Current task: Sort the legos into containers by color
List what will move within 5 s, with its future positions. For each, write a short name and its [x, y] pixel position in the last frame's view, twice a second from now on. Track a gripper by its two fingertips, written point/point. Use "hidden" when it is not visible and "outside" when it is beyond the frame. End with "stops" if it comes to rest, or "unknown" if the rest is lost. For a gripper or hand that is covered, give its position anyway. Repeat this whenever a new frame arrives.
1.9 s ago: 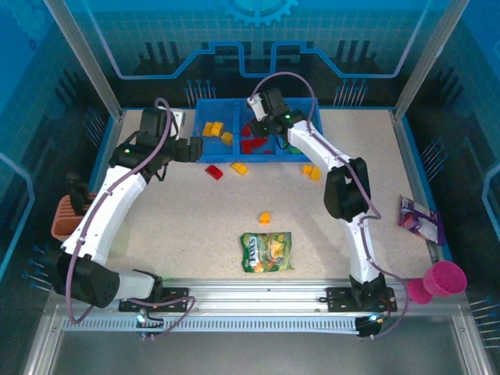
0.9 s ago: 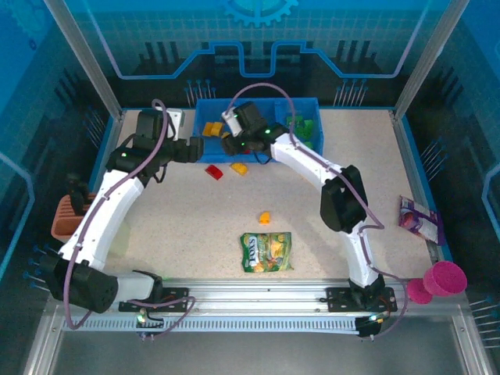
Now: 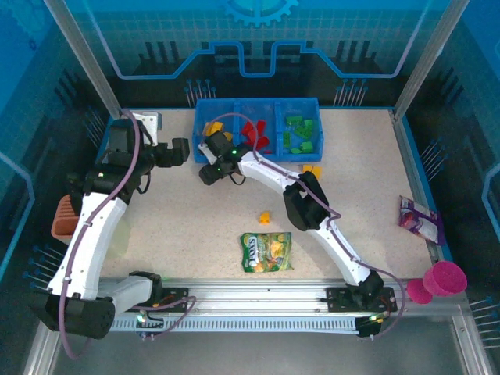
small yellow lego brick: [265, 218] [265, 218] [265, 218] [265, 218] [265, 218] [265, 218] hidden hidden hidden hidden [219, 148]
robot's left gripper: [151, 143]/[182, 143] [153, 143]/[184, 143] [154, 149]/[185, 148] [195, 181]/[223, 184] [236, 209]/[262, 215] [256, 213]/[276, 218] [257, 219]/[268, 222] [242, 184]/[250, 185] [217, 123]/[225, 122] [214, 121]/[225, 121] [233, 116]/[251, 121]
robot's right gripper: [206, 178]/[219, 169] [212, 178]/[219, 172] [227, 180]/[232, 176] [250, 131]/[256, 127] [255, 131]/[261, 127] [251, 133]/[262, 126] [257, 114]/[272, 105] [296, 130]/[314, 124] [304, 145]/[325, 140] [299, 152]/[321, 146] [307, 153]/[331, 146]

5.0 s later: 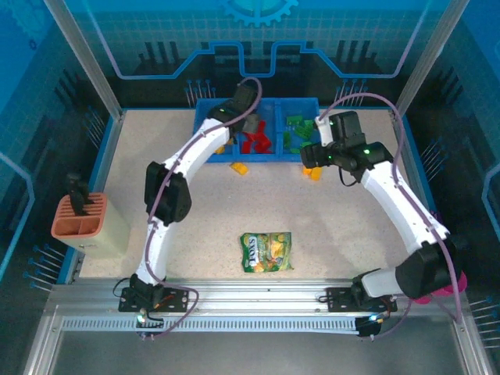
yellow lego brick: [316, 173] hidden hidden hidden hidden hidden hidden hidden [218, 138] [216, 138] [214, 139]
robot's left gripper: [231, 116]/[250, 121] [296, 164]/[314, 170] [306, 175]/[324, 179] [305, 179]/[321, 182] [312, 176]/[318, 178] [298, 179]/[303, 181] [243, 135]/[249, 135] [214, 127]/[219, 127] [210, 123]/[222, 122] [207, 125]/[224, 124] [204, 124]/[222, 123]
robot's right gripper: [306, 154]/[330, 146] [327, 149]/[359, 145] [325, 153]/[357, 150] [322, 154]/[353, 151] [322, 155]/[353, 152] [336, 153]/[368, 152] [316, 163]/[342, 164] [295, 168]/[319, 168] [293, 169]/[315, 170] [294, 173]/[311, 174] [299, 172]/[307, 172]

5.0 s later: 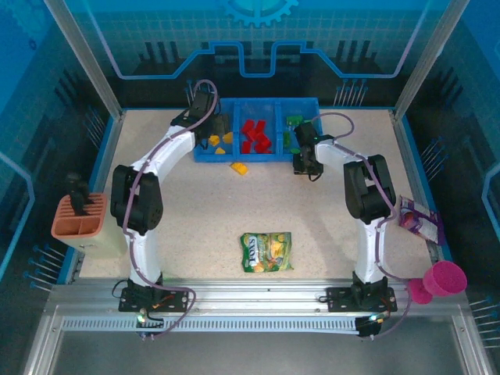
small yellow lego brick: [301, 170] hidden hidden hidden hidden hidden [216, 142] stops
robot's left gripper: [204, 124]/[222, 123] [199, 136]/[218, 136] [185, 138]/[207, 138] [176, 160]/[198, 158] [180, 167]/[202, 164] [200, 186]/[221, 181] [217, 181]/[237, 174] [231, 172]/[251, 164] [230, 174]/[249, 167] [223, 175]/[242, 167] [219, 178]/[237, 170]
robot's right gripper: [299, 172]/[307, 172] [294, 175]/[302, 175] [257, 158]/[265, 155] [227, 140]/[234, 136] [218, 139]/[224, 134] [215, 135]/[223, 126] [216, 129]/[227, 116] [265, 116]/[281, 105] [297, 114]/[315, 108] [297, 119]/[314, 114] [296, 120]/[312, 115]

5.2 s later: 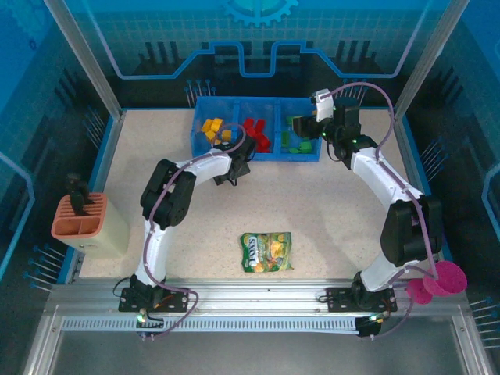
robot's left gripper: [219, 177]/[237, 169] [221, 172]/[236, 167] [223, 173]/[230, 170] [214, 176]/[221, 174] [203, 129]/[211, 127] [206, 127]/[213, 125] [205, 121]/[216, 119] [197, 111]/[214, 109] [157, 171]/[183, 169] [162, 182]/[188, 182] [162, 174]/[188, 174]
robot's right gripper: [296, 120]/[312, 115] [295, 121]/[312, 115] [294, 124]/[311, 119] [297, 133]/[314, 129] [305, 147]/[326, 145] [310, 164]/[338, 161] [311, 164]/[339, 160] [311, 161]/[340, 156] [308, 154]/[337, 147] [305, 160]/[333, 152] [323, 176]/[350, 168]

